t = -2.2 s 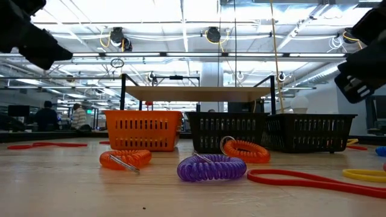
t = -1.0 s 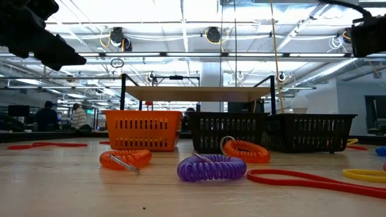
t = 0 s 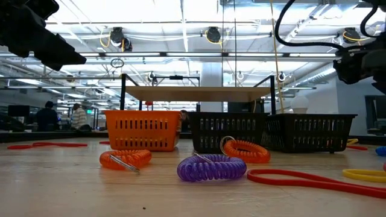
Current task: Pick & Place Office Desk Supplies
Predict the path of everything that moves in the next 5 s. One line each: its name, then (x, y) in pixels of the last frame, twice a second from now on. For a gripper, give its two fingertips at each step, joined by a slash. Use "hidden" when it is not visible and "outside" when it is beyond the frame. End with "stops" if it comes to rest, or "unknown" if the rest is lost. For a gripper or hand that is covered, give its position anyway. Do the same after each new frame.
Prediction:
blue coil keychain: (384, 151) (385, 151) (372, 133) (349, 102) (304, 70) (259, 55) (235, 59) (218, 77) (211, 139) (211, 143) (211, 143)
robot's left gripper: (85, 59)/(73, 49) (85, 59)/(73, 49) (85, 59)/(73, 49) (85, 59)/(73, 49) (93, 42)/(82, 32) (106, 42)/(102, 34) (115, 41)/(111, 30) (114, 42)/(111, 30) (114, 42)/(111, 30) (114, 43)/(110, 31) (116, 43)/(113, 33)
robot's right gripper: outside outside outside (339, 88)/(339, 88) (300, 60)/(300, 60) (259, 44)/(259, 44) (230, 54)/(230, 54) (228, 58)/(228, 60) (229, 57)/(229, 61) (244, 40)/(243, 44) (303, 32)/(300, 38)

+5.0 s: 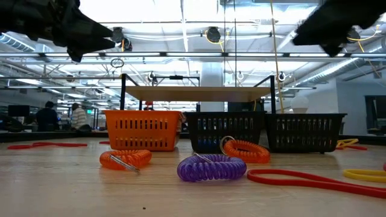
yellow coil keychain: hidden hidden hidden hidden hidden hidden hidden (385, 107) (333, 36) (272, 35) (232, 59)
robot's left gripper: (116, 43)/(113, 33) (118, 36)/(114, 25) (119, 33)/(114, 21) (119, 27)/(114, 13) (119, 27)/(114, 13) (119, 27)/(114, 13) (119, 27)/(114, 13) (119, 27)/(114, 13) (119, 25)/(113, 9) outside (115, 2)/outside
robot's right gripper: (303, 32)/(300, 38) (384, 22)/(374, 33) outside outside outside outside outside outside (315, 26)/(315, 26) (262, 25)/(262, 25) (229, 53)/(229, 53)

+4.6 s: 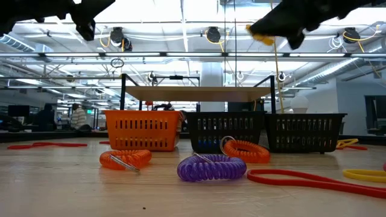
yellow coil keychain: (260, 35) (226, 64) (222, 70) (222, 77) (217, 140) stops
robot's left gripper: outside (115, 6)/outside (115, 10)/outside (115, 10)/outside (114, 8)/outside (117, 14)/outside outside (103, 69)/(93, 38) (112, 127)/(110, 108) (128, 122)/(115, 116) (143, 109)/(127, 104)
robot's right gripper: (254, 32)/(254, 32) (226, 57)/(226, 57) (225, 61)/(225, 62) (228, 52)/(226, 55) (231, 47)/(226, 56) (264, 14)/(251, 28) (281, 30)/(267, 44) (294, 29)/(280, 47) (289, 33)/(276, 49) stops

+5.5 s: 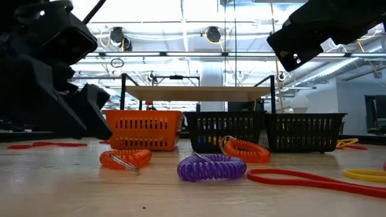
orange coil keychain: (125, 160) (125, 160) (132, 160) (143, 161) (156, 161) (167, 162) (169, 162) (177, 162) (190, 167) stops
purple coil keychain: (212, 168) (212, 168) (212, 168) (213, 168) (215, 169) (217, 169) (217, 169) (223, 171) (253, 177) (259, 178) (282, 185)
orange plastic basket: (143, 130) (143, 130) (153, 130) (162, 130) (169, 130) (175, 130) stops
black plastic basket: (225, 132) (225, 132) (234, 132) (244, 132) (252, 132) (259, 132) stops
black plastic basket: (303, 133) (303, 133) (308, 133) (315, 133) (322, 133) (327, 133) stops
red rubber band: (320, 183) (320, 183) (320, 183) (320, 182) (321, 182) (321, 182) (321, 182) (324, 182) (335, 183) stops
robot's left gripper: (108, 136)/(81, 134) (115, 129)/(88, 127) (113, 157)/(93, 157) (118, 162)/(96, 165) (148, 159)/(125, 162) (157, 159)/(133, 161) (146, 159)/(118, 160) (165, 175)/(163, 179) (172, 187)/(162, 195) (163, 207)/outside (179, 174)/(178, 174)
robot's right gripper: (287, 33)/(273, 46) (279, 36)/(267, 48) (279, 37)/(266, 49) (275, 38)/(264, 50) (275, 38)/(264, 49) (275, 38)/(264, 49) (275, 38)/(264, 50) (275, 39)/(264, 51) (278, 46)/(267, 56) (277, 43)/(266, 54) (274, 43)/(264, 54)

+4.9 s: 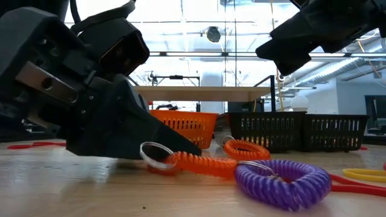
orange coil keychain: (192, 164) (177, 186) (177, 186) (177, 186) (177, 186) (177, 186) (177, 186) (197, 177) (217, 168) (232, 165) (232, 186)
purple coil keychain: (282, 184) (283, 185) (283, 185) (283, 185) (283, 185) (283, 185) (283, 185) (292, 182) (300, 179) (306, 177) (306, 177)
red rubber band: (338, 184) (338, 184) (338, 184) (338, 184) (338, 184) (338, 184) (338, 184) (343, 184) (348, 183) (352, 183) (352, 183)
robot's left gripper: (172, 194)/(172, 194) (188, 33)/(187, 33) (159, 41)/(148, 27) (112, 76)/(63, 37) (70, 137)/(20, 128) (86, 197)/outside (119, 185)/(41, 215) (133, 186)/(66, 212) (174, 168)/(137, 183) (215, 145)/(196, 132) (210, 157)/(186, 146)

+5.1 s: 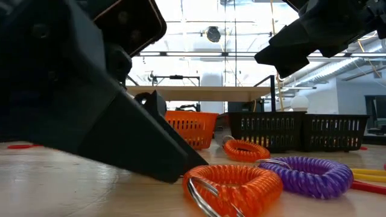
orange coil keychain: (232, 190) (232, 190) (232, 190) (235, 186) (237, 182) (230, 142) (215, 78) (222, 58) (236, 63) (236, 58) (253, 125)
purple coil keychain: (306, 177) (306, 177) (306, 177) (310, 176) (314, 176) stops
red rubber band: (352, 183) (352, 183) (352, 183) (356, 184) (360, 185) stops
robot's left gripper: (201, 172)/(172, 169) (203, 187)/(200, 175) (206, 189)/(204, 197) outside outside (204, 187)/(203, 187) (204, 41)/(204, 41) (224, 48)/(225, 48) (234, 60)/(234, 59) (237, 52)/(236, 51) (240, 51)/(241, 47)
robot's right gripper: (273, 50)/(263, 59) (273, 50)/(263, 59) (273, 51)/(263, 60) (274, 53)/(264, 62) (274, 55)/(265, 63) (275, 55)/(265, 64) (273, 57)/(265, 64) (279, 24)/(273, 32) (268, 15)/(264, 22) (269, 20)/(264, 26) (268, 17)/(264, 23)

